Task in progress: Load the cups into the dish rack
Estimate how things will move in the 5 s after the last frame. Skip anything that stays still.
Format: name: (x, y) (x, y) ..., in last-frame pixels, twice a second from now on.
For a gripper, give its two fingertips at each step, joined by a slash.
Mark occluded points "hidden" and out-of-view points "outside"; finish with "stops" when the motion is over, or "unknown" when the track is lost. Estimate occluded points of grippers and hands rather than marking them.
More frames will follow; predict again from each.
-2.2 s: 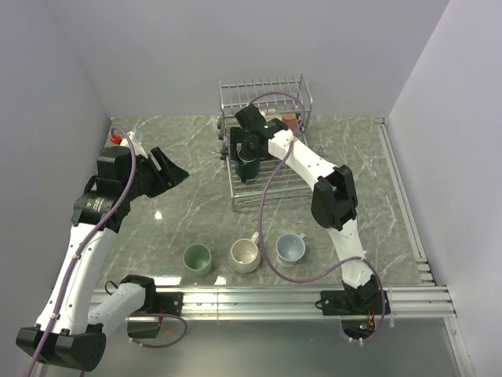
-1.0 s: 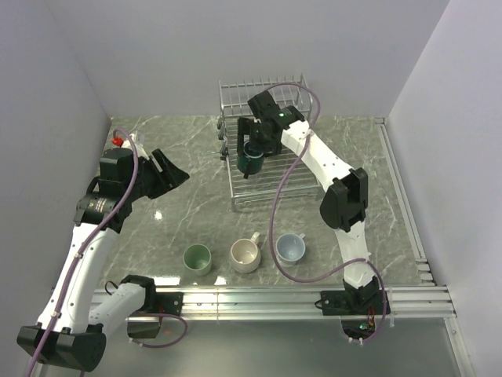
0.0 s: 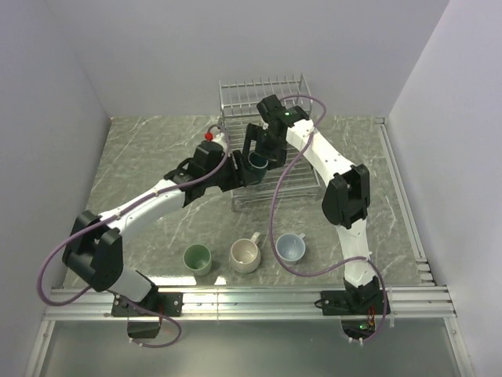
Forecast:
dark green mug: (254, 169) (255, 171) (256, 171) (258, 170) (261, 171) (259, 172) (251, 174) (248, 174) (246, 170) (241, 162) (239, 156)
robot's left gripper: (244, 183)/(257, 179) (245, 178)/(260, 173) (240, 177)/(255, 170) (245, 170)/(257, 163) (247, 169)/(257, 163) (240, 171)/(254, 163) (204, 162)/(222, 152) (188, 177)/(206, 167) (173, 192)/(191, 181) (169, 195)/(187, 184) (164, 200)/(182, 189)
robot's right gripper: (244, 162)/(267, 169) (242, 164)/(265, 174) (243, 165)/(265, 176) (245, 162)/(268, 173) (252, 146)/(273, 161) (261, 140)/(282, 156) (282, 181)/(287, 184) (260, 181)/(264, 183) (248, 187)/(250, 190) (235, 176)/(237, 180) (234, 170)/(235, 173)

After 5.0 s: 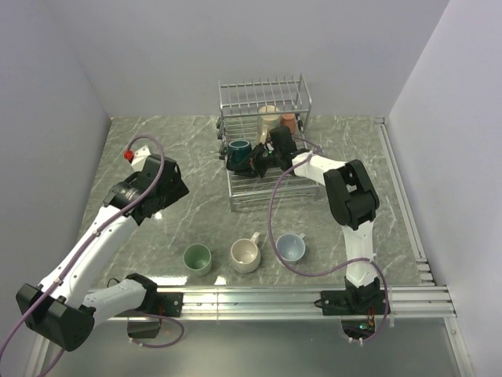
light green cup: (198, 259) (198, 259) (198, 259) (198, 259) (197, 259) (204, 228) (221, 168) (227, 157) (225, 154) (255, 139) (285, 122)
robot's left gripper: (165, 200)/(182, 189) (169, 203)/(188, 193) (193, 220)/(211, 216) (202, 242)/(219, 240) (203, 257)/(215, 256) (213, 228)/(213, 228) (218, 164)/(218, 164) (222, 154)/(222, 154) (219, 152)/(219, 152) (211, 160)/(219, 150) (185, 180)/(201, 167)
robot's right gripper: (234, 169)/(235, 173) (245, 179)/(252, 188) (252, 171)/(265, 182) (263, 174)/(278, 185) (264, 177)/(279, 187) (262, 172)/(278, 185) (240, 138)/(244, 156) (229, 137)/(229, 158) (233, 140)/(230, 156) (245, 138)/(244, 154) (286, 108)/(299, 119)

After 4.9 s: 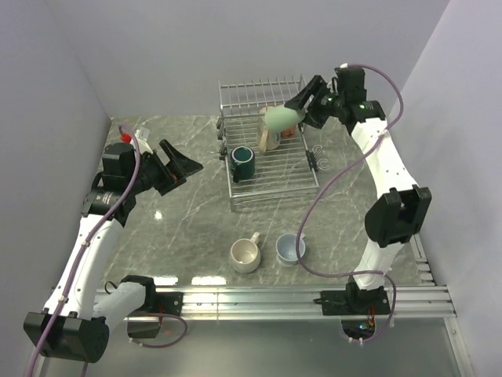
light green cup: (284, 118) (291, 144) stops
round cream mug: (246, 254) (246, 254) (246, 254) (246, 254) (246, 254) (246, 254) (246, 254) (244, 253) (240, 233) (251, 207) (249, 181)
robot's left gripper: (186, 179)/(201, 165) (181, 181)/(198, 167) (178, 182)/(196, 169) (198, 195)/(219, 188) (233, 231)/(255, 233) (241, 236)/(263, 241) (242, 248)/(261, 260) (252, 260)/(254, 262) (249, 250)/(249, 250) (253, 209)/(253, 209) (246, 183)/(246, 183)
robot's right gripper: (286, 106)/(297, 118) (289, 139)/(306, 144) (286, 136)/(309, 142) (293, 122)/(319, 130) (309, 160)/(336, 168) (313, 167)/(340, 176) (311, 170)/(337, 179) (311, 172)/(338, 179) (309, 171)/(336, 179) (269, 159)/(284, 164) (264, 157)/(267, 167)

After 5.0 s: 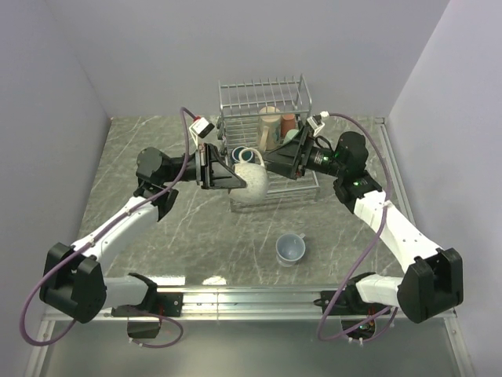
round cream mug: (249, 179) (247, 175) (243, 173) (242, 176) (269, 161) (277, 162) (268, 169) stops
robot's left gripper: (246, 182)/(246, 182) (243, 177)/(243, 177) (241, 174)/(240, 174) (247, 179)/(245, 175) (226, 187)/(237, 180) (212, 199)/(224, 192) (204, 204)/(215, 198) (201, 205)/(212, 200) (201, 208)/(212, 203) (202, 207)/(213, 202) (209, 207)/(219, 202)
robot's right gripper: (263, 157)/(266, 166) (249, 154)/(250, 160) (245, 152)/(245, 153) (246, 158)/(247, 160) (279, 138)/(282, 139) (283, 148)/(287, 150) (272, 157)/(276, 158) (266, 156)/(278, 162) (265, 154)/(280, 162) (282, 157)/(300, 162) (301, 230)/(319, 231)

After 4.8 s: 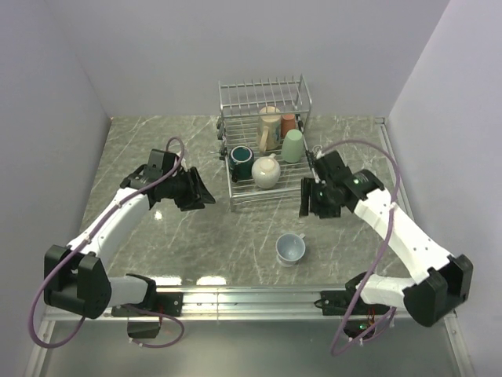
pale blue mug: (290, 249) (290, 249) (287, 243) (280, 219) (277, 205) (278, 206) (273, 177) (271, 150) (267, 139) stops
robot's left gripper: (205, 206)/(214, 201) (220, 202)/(231, 198) (241, 196)/(253, 197) (258, 200)/(271, 206) (265, 204)/(267, 205) (266, 203)/(266, 203) (247, 172)/(247, 172) (261, 149)/(261, 149) stops
robot's right gripper: (301, 215)/(319, 216) (297, 237)/(313, 239) (299, 246)/(299, 246) (291, 222)/(291, 222) (287, 209)/(287, 209) (277, 193)/(297, 200) (296, 155)/(308, 168) (293, 141)/(298, 154) (286, 135)/(284, 146) (277, 136)/(276, 148) (275, 134)/(275, 143)

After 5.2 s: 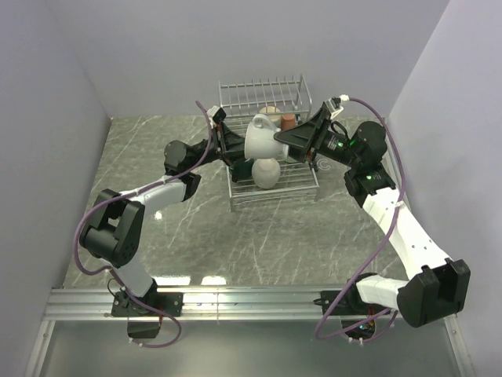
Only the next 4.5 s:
pale blue mug: (265, 139) (268, 139) (281, 132) (298, 154) (301, 169) stops
robot's left gripper: (261, 148)/(259, 145) (256, 155)/(251, 145) (223, 153)/(227, 144) (206, 176)/(214, 169) (200, 180)/(207, 174) (198, 181)/(206, 175) (198, 181)/(205, 175) (195, 169)/(205, 162) (149, 169)/(169, 157) (126, 200)/(147, 188)
robot's right gripper: (275, 134)/(275, 144) (278, 132)/(279, 142) (290, 124)/(297, 135) (302, 152)/(319, 159) (293, 162)/(310, 166) (292, 163)/(312, 167) (292, 162)/(315, 167) (305, 147)/(330, 153) (325, 174)/(350, 180) (316, 168)/(340, 174)

